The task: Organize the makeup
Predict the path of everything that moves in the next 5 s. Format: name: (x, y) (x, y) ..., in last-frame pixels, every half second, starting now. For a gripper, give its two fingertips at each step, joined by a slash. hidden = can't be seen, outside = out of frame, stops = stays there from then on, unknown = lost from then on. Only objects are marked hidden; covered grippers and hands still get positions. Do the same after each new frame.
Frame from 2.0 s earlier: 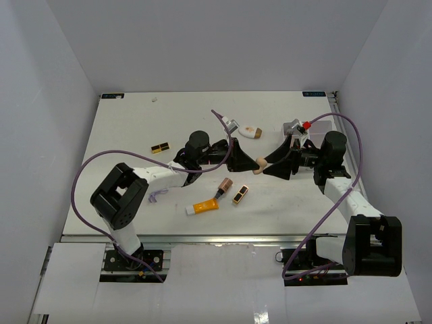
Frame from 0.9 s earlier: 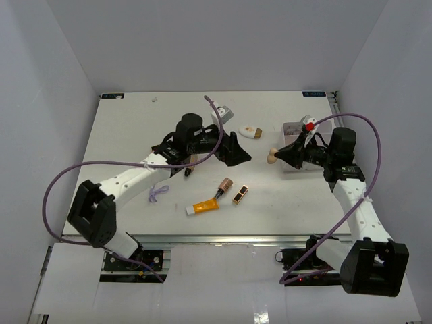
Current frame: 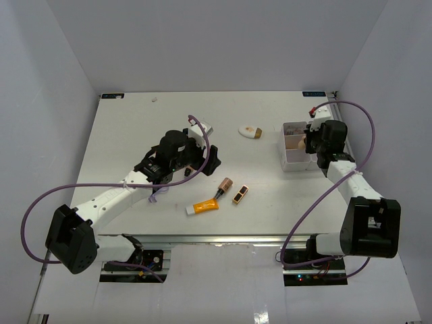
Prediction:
robot's left gripper: (203, 149)/(220, 162) (203, 149)/(220, 162) (203, 149)/(220, 162) (204, 150)/(221, 162) (204, 150)/(221, 162) (197, 149)/(215, 160) (183, 146)/(203, 154) stops
robot's right gripper: (307, 140)/(307, 140) (301, 139)/(302, 138) (295, 141)/(305, 140) (288, 143)/(304, 134) (258, 196)/(255, 174) (251, 208)/(239, 191) (244, 200)/(235, 188) (242, 199)/(238, 194) (251, 182)/(249, 177) (290, 161)/(291, 156) (296, 158)/(297, 153)

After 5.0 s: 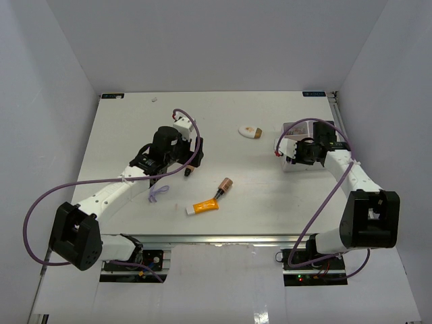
black and gold lipstick: hidden hidden hidden (160, 148) (160, 148) (162, 149) (169, 145) (176, 141) (212, 145) (258, 156) (256, 157)
robot's left gripper: (183, 147)/(202, 154) (181, 150)/(201, 156) (149, 146)/(167, 137) (152, 132)/(170, 138) (158, 140)/(172, 152) (158, 140)/(169, 151) (159, 146)/(165, 151) (167, 147)/(170, 149) (211, 143)/(214, 145) (259, 153)/(260, 157) (258, 155)/(259, 159)
robot's right gripper: (296, 158)/(297, 153) (295, 160)/(297, 147) (272, 171)/(278, 156) (270, 177)/(275, 160) (273, 177)/(278, 160) (273, 177)/(278, 160) (274, 176)/(280, 159) (273, 178)/(278, 162) (261, 183)/(262, 168) (257, 173)/(256, 159) (263, 167)/(264, 154)

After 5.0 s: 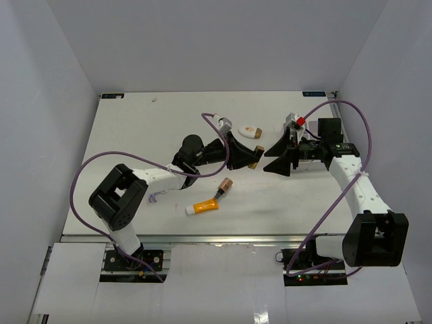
black and gold lipstick: (256, 157) (255, 163) (258, 164) (259, 162) (261, 160) (276, 155) (292, 148) (294, 150) hidden hidden hidden
robot's left gripper: (258, 155)/(259, 159) (256, 161)/(258, 164) (261, 160)/(261, 164) (262, 160)/(263, 163) (258, 156)/(262, 170) (228, 143)/(241, 159) (205, 158)/(220, 174) (204, 159)/(219, 174) (204, 159)/(219, 175) stops
robot's right gripper: (263, 167)/(264, 154) (263, 158)/(264, 145) (261, 158)/(260, 147) (260, 156)/(259, 152) (261, 158)/(260, 153) (271, 155)/(273, 150) (297, 151)/(300, 146) (297, 151)/(299, 146) (293, 157)/(299, 145) (280, 153)/(287, 142) (256, 177)/(259, 161)

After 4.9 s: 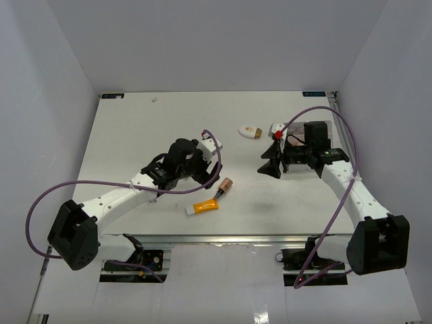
foundation bottle with dark cap: (223, 188) (223, 188) (223, 188) (223, 188) hidden hidden hidden (312, 143) (318, 132) hidden hidden
robot's left gripper: (204, 161)/(219, 177) (199, 163)/(216, 175) (174, 145)/(194, 149) (165, 146)/(185, 148) (166, 147)/(185, 149) (166, 147)/(185, 149) (167, 147)/(186, 149) (169, 147)/(188, 149) stops
robot's right gripper: (257, 170)/(261, 157) (256, 198)/(251, 176) (239, 192)/(230, 174) (230, 189)/(220, 175) (228, 194)/(218, 185) (228, 193)/(221, 186) (241, 170)/(239, 161) (289, 150)/(295, 144) (314, 131)/(322, 128) (320, 118)/(328, 118) (317, 117)/(324, 117)

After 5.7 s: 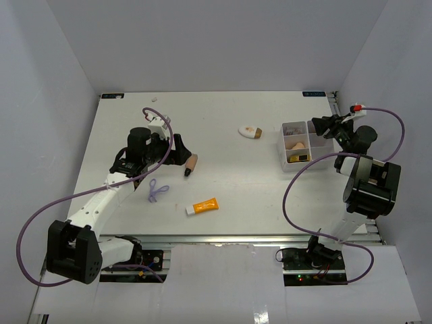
beige tube with black cap: (191, 165) (191, 165) (191, 165) (191, 165) (200, 165) (217, 166) (234, 172) (241, 177) (242, 179) (243, 181) (245, 182)
robot's left gripper: (172, 150)/(190, 153) (176, 155)/(193, 158) (184, 165)/(200, 166) (183, 161)/(197, 163) (189, 159)/(196, 161) (219, 160)/(225, 159) (239, 169)/(243, 166) (246, 174)/(250, 172) (246, 177)/(250, 175) stops
robot's right gripper: (314, 118)/(324, 117) (310, 120)/(319, 117) (280, 156)/(288, 144) (277, 164)/(285, 151) (277, 167)/(284, 153) (251, 201)/(248, 180) (246, 190)/(240, 169) (245, 191)/(238, 174) (245, 190)/(238, 177) (243, 188)/(238, 180) (243, 188)/(239, 180)

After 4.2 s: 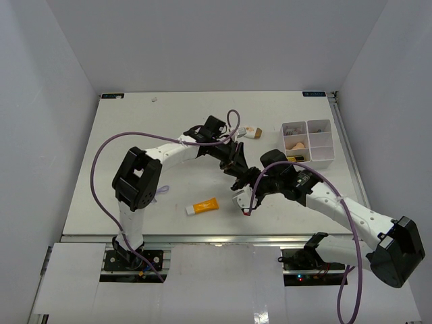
beige tube with black cap: (242, 180) (244, 181) (246, 185) (267, 174) (304, 142) (315, 127) (315, 126) (313, 129) hidden (313, 131) (313, 131)
robot's left gripper: (246, 178)/(251, 176) (248, 179)/(253, 177) (245, 174)/(255, 171) (225, 144)/(235, 142) (196, 155)/(209, 159) (193, 150)/(207, 155) (193, 151)/(206, 156) (192, 151)/(206, 156) (192, 151)/(207, 157) (193, 153)/(208, 159) (163, 149)/(183, 152)
robot's right gripper: (243, 190)/(237, 178) (243, 188)/(238, 180) (244, 190)/(240, 182) (252, 189)/(249, 180) (296, 140)/(303, 134) (315, 120)/(323, 120) (321, 114)/(328, 115) (315, 117)/(326, 117) (316, 113)/(330, 110) (251, 193)/(249, 170) (223, 219)/(214, 199)

